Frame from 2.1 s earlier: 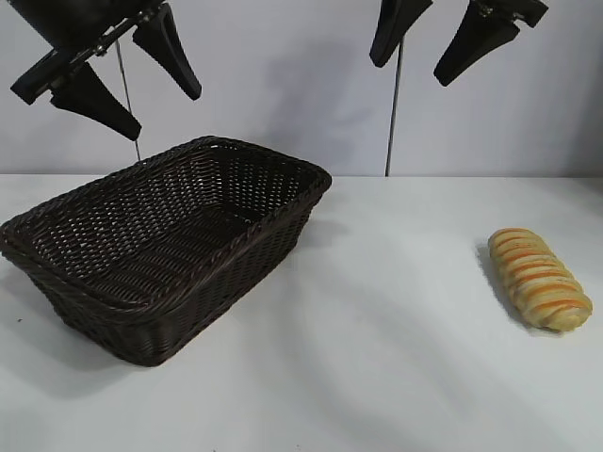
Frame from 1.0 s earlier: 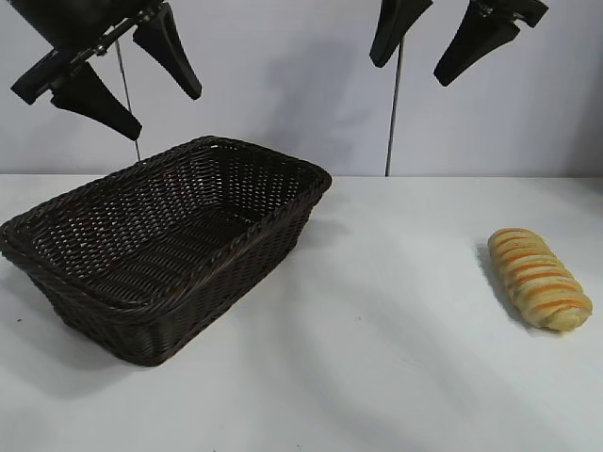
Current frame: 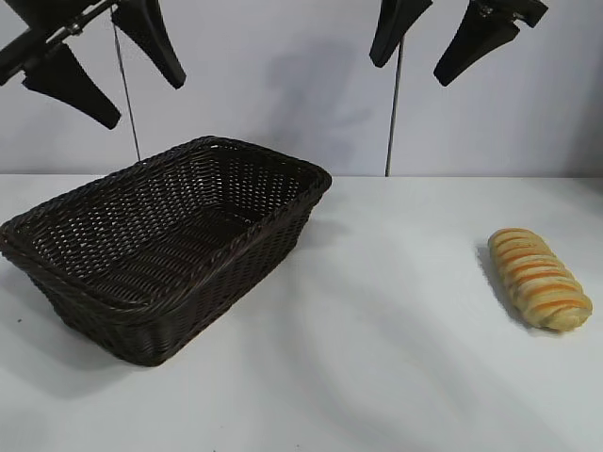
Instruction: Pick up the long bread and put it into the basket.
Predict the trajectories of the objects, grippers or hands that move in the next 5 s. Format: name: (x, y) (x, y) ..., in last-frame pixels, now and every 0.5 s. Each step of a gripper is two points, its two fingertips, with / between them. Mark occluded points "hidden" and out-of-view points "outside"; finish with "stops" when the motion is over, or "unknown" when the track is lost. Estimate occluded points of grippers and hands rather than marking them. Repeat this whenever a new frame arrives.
dark wicker basket: (166, 247) (166, 247) (166, 247) (166, 247) (166, 247) (166, 247) (166, 247) (166, 247) (167, 247) (174, 248) (210, 204)
left gripper: (115, 124)/(181, 84) (65, 172)/(136, 127) (21, 235)/(96, 182) (1, 258)/(63, 209) (0, 275)/(59, 222) (0, 266)/(67, 211) (6, 301)/(79, 241) (47, 341)/(112, 279) (71, 325)/(94, 292) (77, 317)/(91, 292) (96, 261)/(109, 241)

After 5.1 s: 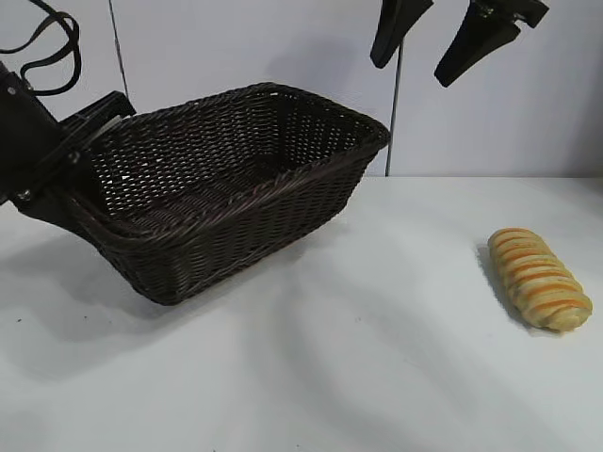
dark wicker basket: (220, 190) (217, 217) (219, 233) (222, 249) (224, 265) stops
left gripper: (102, 245)/(115, 226) (74, 253)/(91, 245) (83, 261)/(101, 253) (92, 270)/(112, 260) (102, 279)/(122, 267) (87, 253)/(130, 237) (73, 227)/(137, 206) (72, 163)/(143, 131) (98, 132)/(166, 84) (108, 127)/(175, 75) (109, 125)/(176, 73)
right gripper: (377, 65)/(441, 83) (378, 67)/(443, 85) (377, 67)/(442, 85) (377, 66)/(442, 85) (376, 66)/(441, 85) (376, 66)/(441, 85) (376, 66)/(441, 85) (376, 66)/(441, 85) (376, 66)/(441, 85) (387, 71)/(453, 86) (401, 78)/(468, 88)

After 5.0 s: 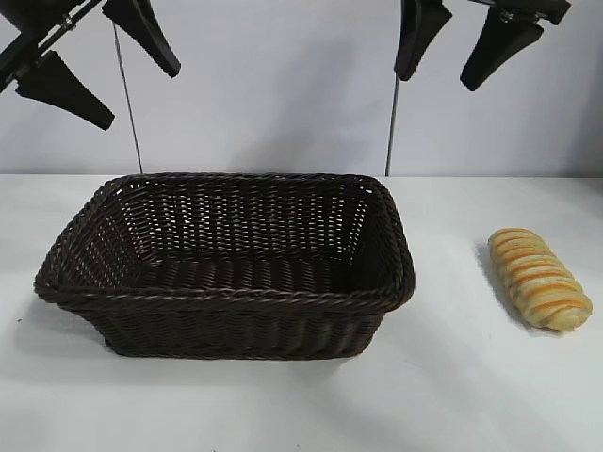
long striped bread: (539, 279) (539, 279) (539, 279) (539, 279) (539, 279) (539, 279) (539, 279) (538, 276) (544, 240) (515, 193) (487, 145)
right gripper: (401, 78)/(468, 88) (457, 86)/(527, 83) (502, 84)/(575, 84) (522, 156)/(596, 156) (531, 237)/(601, 232) (525, 265)/(595, 260) (518, 278)/(583, 274) (528, 283)/(561, 276) (535, 246)/(566, 237) (505, 197)/(538, 189) (475, 149)/(509, 141)

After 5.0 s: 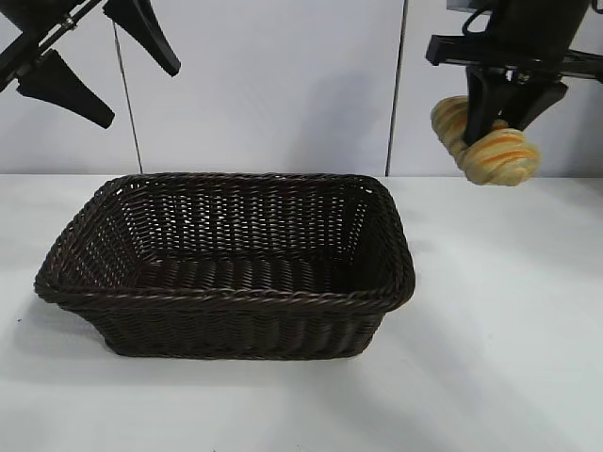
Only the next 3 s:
long striped bread: (484, 141) (374, 158) (290, 193) (278, 237) (289, 267) stops
right gripper: (473, 145)/(507, 137) (365, 164)/(399, 154) (282, 200)/(315, 187) (263, 230)/(306, 217) (260, 221)/(331, 210) (336, 119)/(405, 125) (388, 61)/(457, 78)

